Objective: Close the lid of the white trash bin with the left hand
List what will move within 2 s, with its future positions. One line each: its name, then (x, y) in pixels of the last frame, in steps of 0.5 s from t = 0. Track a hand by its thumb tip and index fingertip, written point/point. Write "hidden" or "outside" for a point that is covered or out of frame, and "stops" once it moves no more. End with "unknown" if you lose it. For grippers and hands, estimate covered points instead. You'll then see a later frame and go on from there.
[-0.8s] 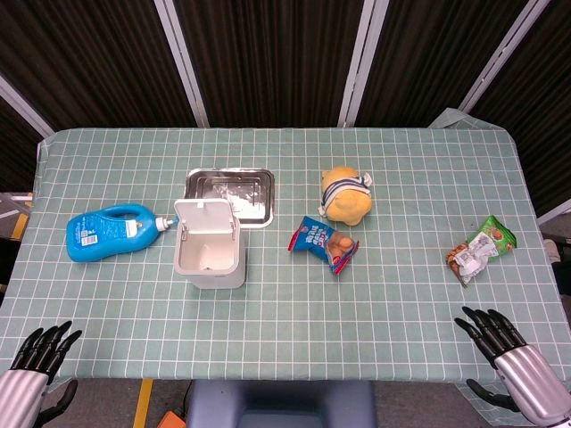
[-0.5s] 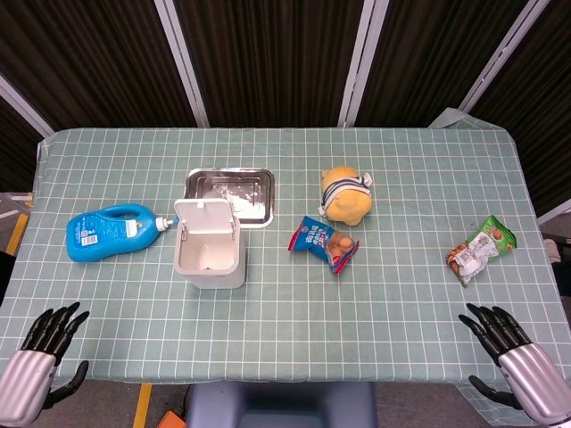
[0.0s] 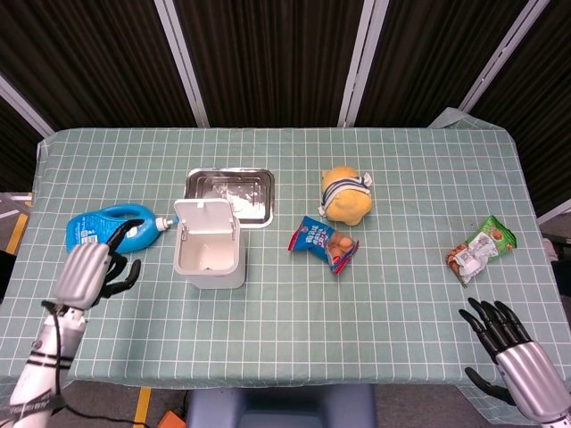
white trash bin lid: (205, 217) (205, 217) (206, 219) (207, 236) (208, 246)
left hand: (137, 261)/(143, 221) (202, 216)/(210, 185) (207, 241)/(217, 213) (199, 277)/(211, 248) (193, 293)/(208, 257)

